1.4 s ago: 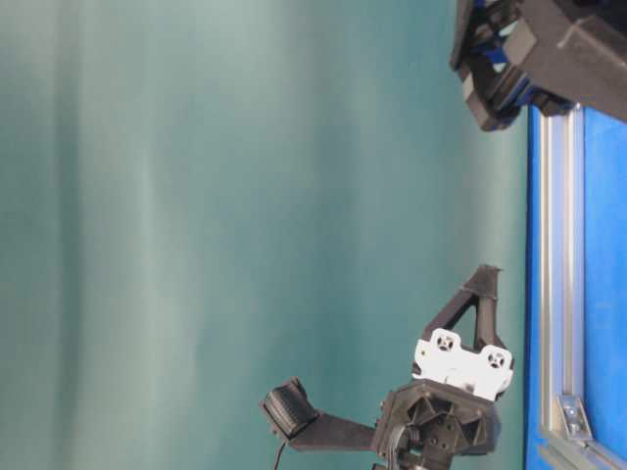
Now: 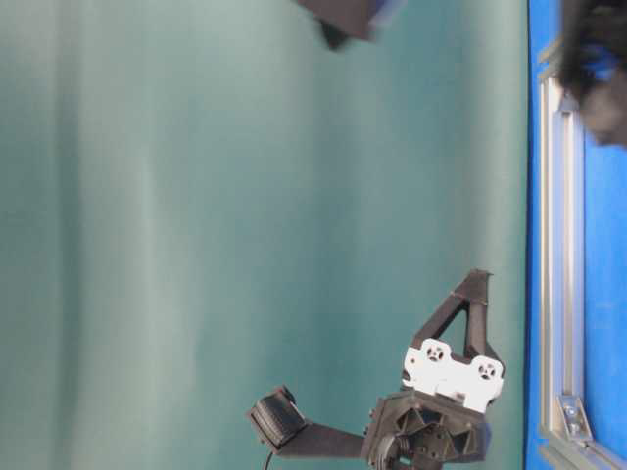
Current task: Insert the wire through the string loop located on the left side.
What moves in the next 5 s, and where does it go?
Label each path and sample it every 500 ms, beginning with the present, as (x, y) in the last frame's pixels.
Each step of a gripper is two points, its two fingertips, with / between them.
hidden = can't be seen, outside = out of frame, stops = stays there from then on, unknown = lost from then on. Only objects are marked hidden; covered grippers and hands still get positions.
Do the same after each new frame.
left gripper: (488, 273)/(476, 270) (491, 277)/(479, 274) (494, 281)/(482, 278) (495, 284)/(483, 280) (493, 284)/(481, 281) stops

